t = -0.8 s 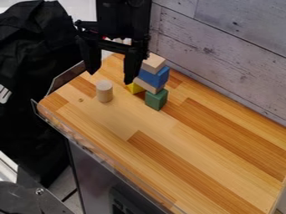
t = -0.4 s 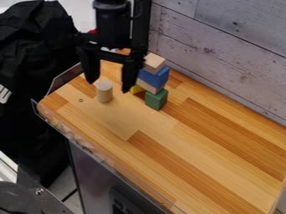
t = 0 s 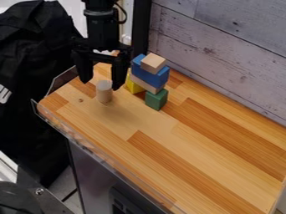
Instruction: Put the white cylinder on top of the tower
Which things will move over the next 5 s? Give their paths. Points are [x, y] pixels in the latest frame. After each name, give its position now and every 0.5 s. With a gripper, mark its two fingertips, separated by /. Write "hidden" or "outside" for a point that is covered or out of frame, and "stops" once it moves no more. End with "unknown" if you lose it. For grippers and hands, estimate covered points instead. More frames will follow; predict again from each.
pale wooden cylinder: [105, 91] [105, 91] [105, 91] [101, 91] [100, 88] [120, 62] [141, 36] [148, 32] [148, 43] [147, 52] [147, 53]
black robot gripper: [85, 83]/[115, 90] [84, 90]/[113, 98] [83, 95]/[110, 103] [87, 98]/[106, 104] [88, 95]/[105, 100] [107, 70]/[125, 75] [126, 46]/[144, 50] [134, 42]/[152, 47] [133, 52]/[151, 57] [131, 60]/[150, 66] [127, 61]/[152, 69]

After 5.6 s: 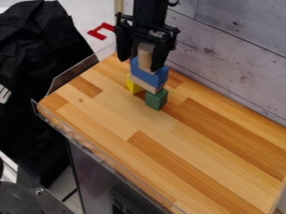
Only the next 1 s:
black robot gripper: [122, 61]/[154, 71] [119, 38]/[153, 47] [88, 30]/[124, 39]

